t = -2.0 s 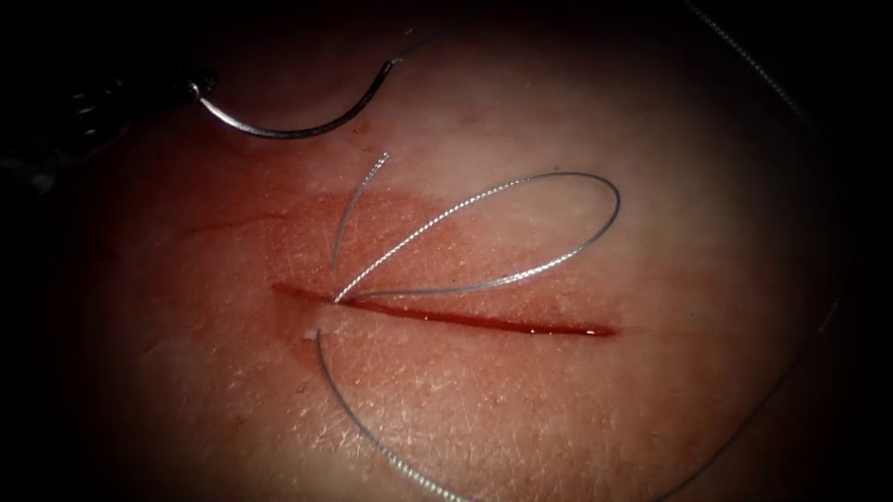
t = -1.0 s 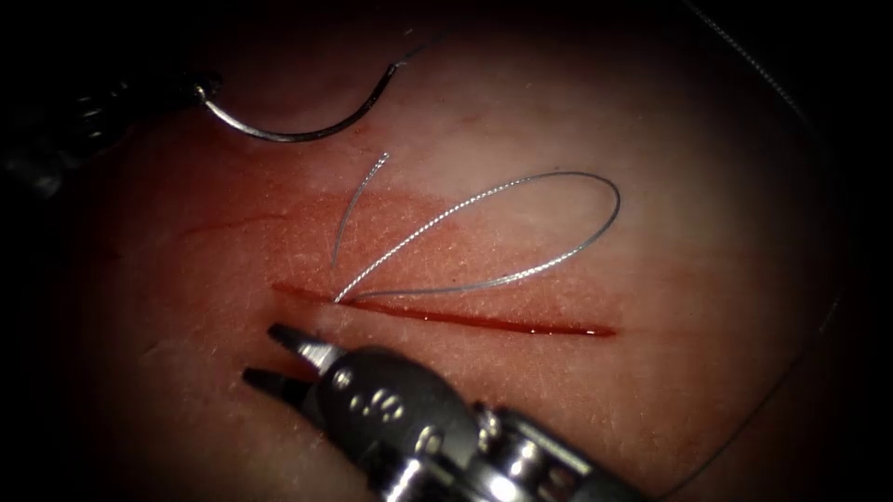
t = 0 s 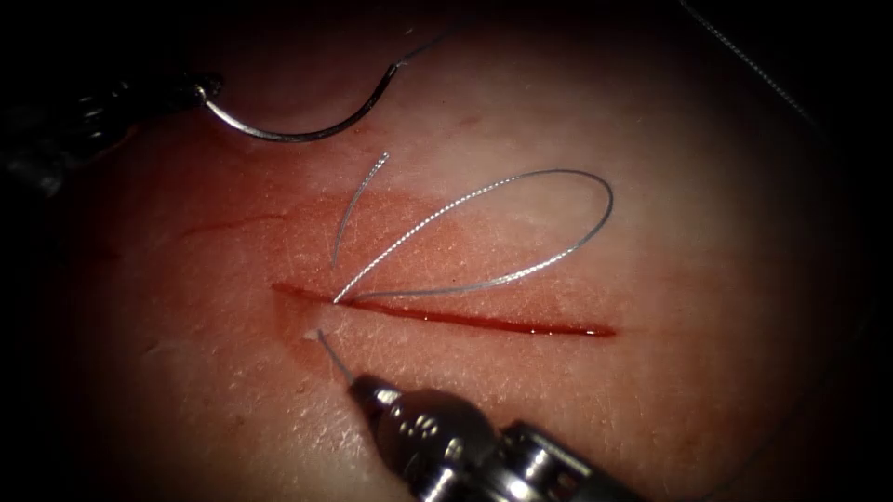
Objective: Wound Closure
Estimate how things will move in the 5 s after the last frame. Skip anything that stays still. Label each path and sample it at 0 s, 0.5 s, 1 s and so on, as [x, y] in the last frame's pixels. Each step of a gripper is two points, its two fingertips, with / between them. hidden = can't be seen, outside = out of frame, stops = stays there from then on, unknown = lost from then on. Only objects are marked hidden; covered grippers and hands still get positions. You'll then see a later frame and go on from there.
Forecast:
curved suture needle: [301, 121] [301, 121] [301, 121] [301, 121] [301, 123] [272, 99] [256, 90] [261, 97] [264, 102] stops
grey braided suture thread: [516, 293] [558, 300] [563, 307] [569, 314] [569, 314] [514, 283] [484, 259] [488, 251] stops
left gripper: [220, 82]/[218, 92] [220, 82]/[218, 92] [219, 82]/[217, 92] [219, 82]/[216, 92] [220, 85]/[218, 95] [204, 73]/[201, 83] [199, 71]/[197, 80] [209, 81]/[209, 89] [214, 85]/[214, 93] stops
right gripper: [349, 388]/[357, 378] [728, 344]/[731, 336] outside outside outside outside [540, 351]/[554, 325] [381, 283]/[414, 242] [321, 237]/[373, 187] [301, 246]/[335, 211] [295, 256]/[332, 215]

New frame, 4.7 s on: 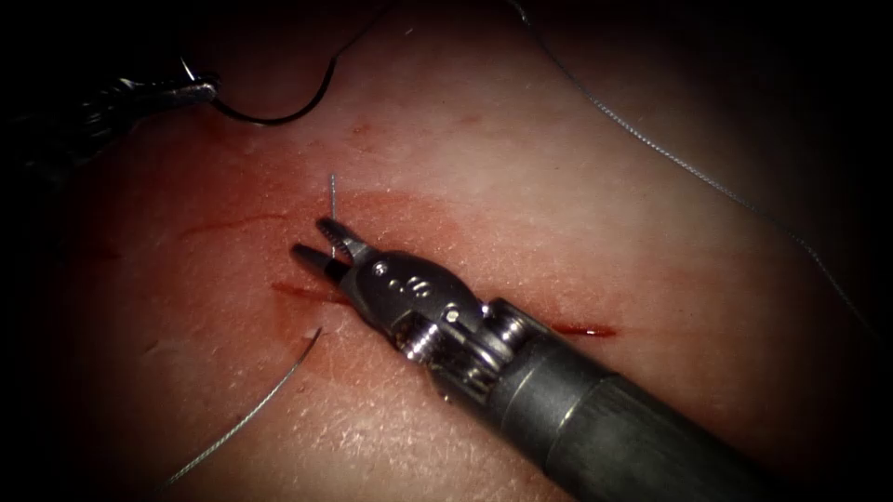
curved suture needle: [265, 105] [265, 106] [266, 106] [273, 130] [280, 155] [287, 185] [293, 230] stops
grey braided suture thread: [488, 248] [488, 248] [488, 248] [484, 238] [480, 228] [477, 219] stops
left gripper: [216, 86]/[216, 96] [218, 88]/[218, 98] [219, 88]/[219, 98] [233, 116]/[233, 127] [246, 144]/[246, 156] [253, 146]/[251, 189] [209, 105]/[209, 260] [100, 269]/[132, 392] [142, 324]/[161, 407] [183, 380]/[191, 423] [228, 405]/[227, 416]
right gripper: [293, 250]/[320, 220] [296, 261]/[340, 212] [310, 234]/[364, 183] [314, 231]/[371, 177] [319, 227]/[378, 171] [344, 219]/[406, 162] [431, 197]/[493, 145] [424, 199]/[487, 147] [419, 204]/[482, 152] [413, 208]/[476, 157] [390, 222]/[452, 170]

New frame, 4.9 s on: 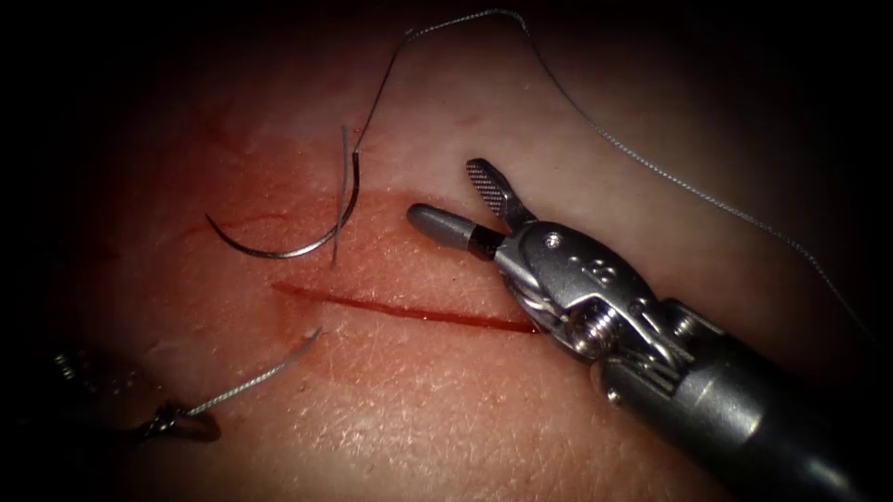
grey braided suture thread: [474, 216] [462, 214] [449, 211] [439, 209] [435, 205] [435, 200] [435, 203] stops
left gripper: [216, 424]/[215, 435] [276, 330]/[275, 340] [336, 237]/[335, 246] [383, 162]/[383, 171] [379, 165]/[379, 174] [374, 167]/[378, 179] [361, 160]/[387, 185] [299, 102]/[346, 180] [193, 111]/[220, 231] [234, 204]/[245, 283] [265, 262]/[262, 271]
right gripper: [409, 212]/[472, 160] [316, 263]/[375, 211] [222, 314]/[278, 262] [156, 348]/[200, 304] [181, 324]/[199, 308] [152, 326]/[206, 291] [142, 295]/[163, 278] [207, 260]/[214, 251] [258, 234]/[265, 226] [260, 210]/[277, 200] [260, 201]/[293, 187]

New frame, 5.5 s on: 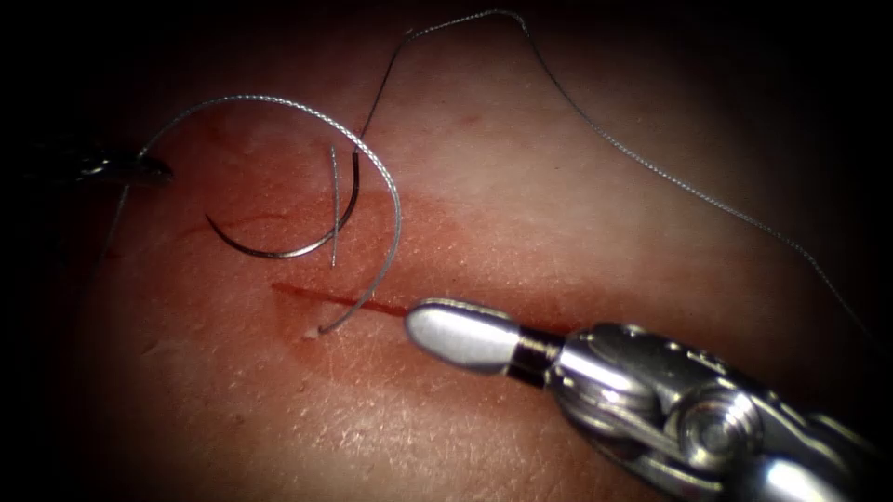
grey braided suture thread: [426, 170] [428, 167] [437, 211] [435, 209] [435, 191] [435, 213] [435, 210] [435, 206] [437, 202] stops
left gripper: [172, 170]/[169, 180] [243, 128]/[240, 137] [305, 273]/[301, 281] [275, 296]/[271, 307] [264, 209]/[260, 219] [296, 269]/[293, 280] [293, 298]/[289, 307] [287, 290]/[283, 298] [291, 266]/[289, 274] [306, 259]/[303, 268] [306, 262]/[303, 271]
right gripper: [407, 326]/[412, 310] [445, 201]/[451, 188] [321, 215]/[327, 201] [286, 204]/[296, 191] [261, 286]/[264, 273] [230, 283]/[234, 271] [243, 246]/[250, 233] [269, 216]/[279, 205] [289, 201]/[321, 186] [291, 201]/[352, 177] [300, 195]/[352, 175]

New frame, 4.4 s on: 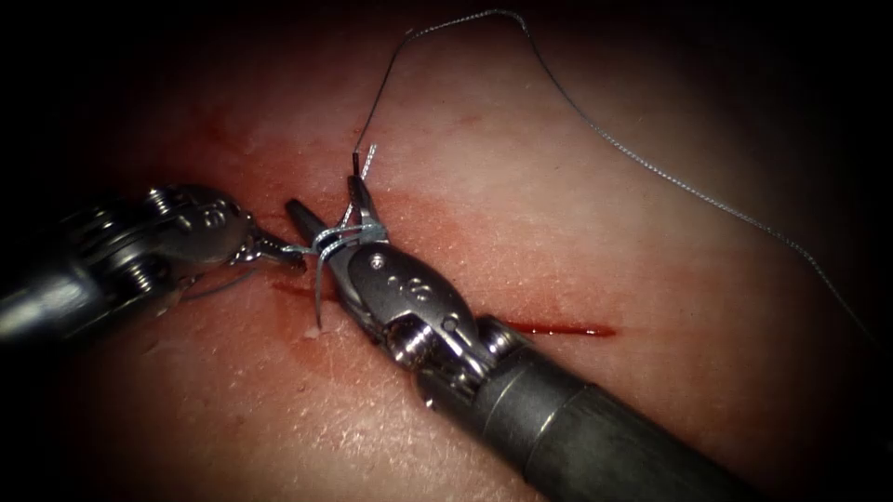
grey braided suture thread: [440, 199] [440, 199] [440, 198] [440, 195] [436, 191] [433, 189] [433, 192] [438, 183] [444, 179] [449, 179] [454, 180]
left gripper: [306, 258]/[303, 268] [306, 261]/[303, 270] [306, 265]/[303, 273] [306, 262]/[303, 271] [278, 209]/[275, 218] [250, 180]/[247, 189] [234, 164]/[233, 173] [265, 94]/[263, 103] [296, 54]/[294, 63] [322, 33]/[321, 43] outside
right gripper: [289, 202]/[352, 177] [298, 196]/[352, 175] [306, 190]/[353, 173] [311, 172]/[353, 155] [312, 187]/[328, 179] [310, 194]/[324, 187] [313, 218]/[328, 211] [326, 262]/[340, 254] [335, 291]/[347, 282] [343, 312]/[352, 303] [326, 348]/[333, 337]

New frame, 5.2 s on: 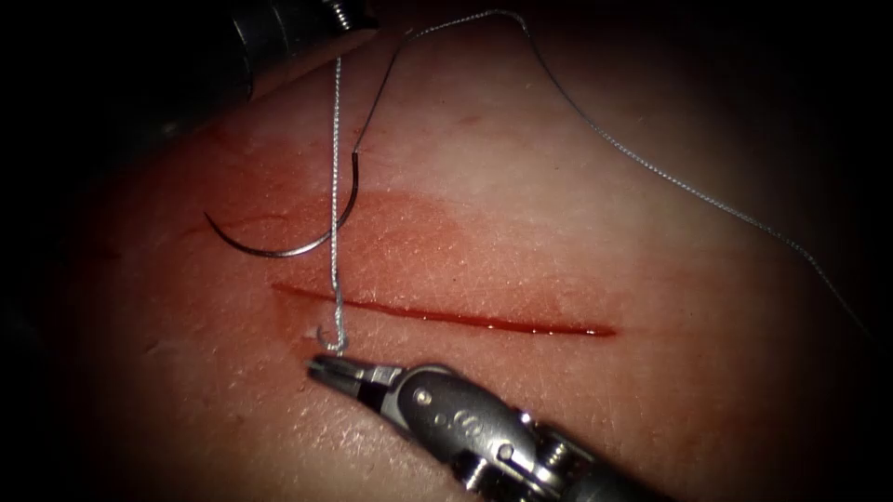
grey braided suture thread: [455, 181] [455, 188] [450, 194] [449, 201] [449, 207] [449, 210] stops
left gripper: outside outside outside outside outside outside outside [324, 28]/[324, 37] [342, 51]/[342, 59] [335, 43]/[335, 51] [335, 46]/[335, 54]
right gripper: [308, 371]/[314, 358] [300, 404]/[306, 392] [299, 431]/[304, 419] [299, 465]/[304, 452] [295, 489]/[300, 477] [294, 499]/[298, 489] [294, 500]/[299, 494] [299, 500]/[303, 498] [299, 500]/[303, 498] outside outside

